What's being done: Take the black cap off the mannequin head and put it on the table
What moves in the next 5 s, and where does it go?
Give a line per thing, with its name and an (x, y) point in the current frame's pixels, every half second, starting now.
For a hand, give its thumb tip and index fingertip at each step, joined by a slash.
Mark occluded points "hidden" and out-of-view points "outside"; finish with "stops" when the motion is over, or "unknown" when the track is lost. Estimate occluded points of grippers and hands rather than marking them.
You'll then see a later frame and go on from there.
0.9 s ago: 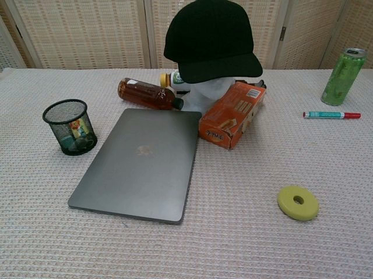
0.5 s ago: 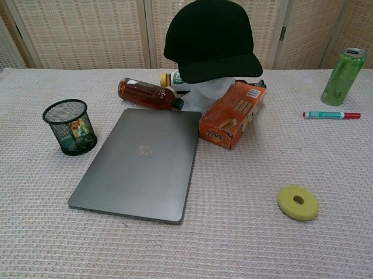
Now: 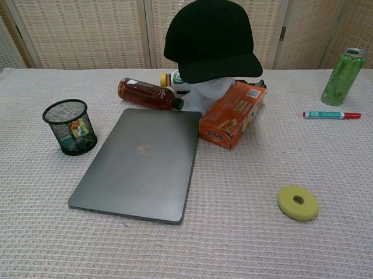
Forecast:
black baseball cap: (212, 42) (212, 42) (212, 42) (212, 42) (212, 42) (212, 40) (211, 21) (222, 7) (250, 5) (311, 35) (326, 87)
five-fingered robot hand: outside (360, 112)/(335, 49) (310, 98)/(290, 51) (269, 88)/(253, 51) (247, 84)/(238, 55) (244, 73)/(235, 54) (247, 43)/(240, 25) outside outside outside outside

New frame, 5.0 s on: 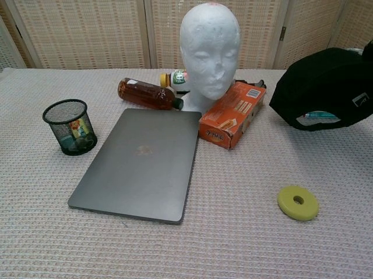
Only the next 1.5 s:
black baseball cap: (326, 87) (312, 102) (312, 120) (312, 120)
five-fingered robot hand: outside (338, 124)/(327, 105) (327, 134)/(315, 70) outside

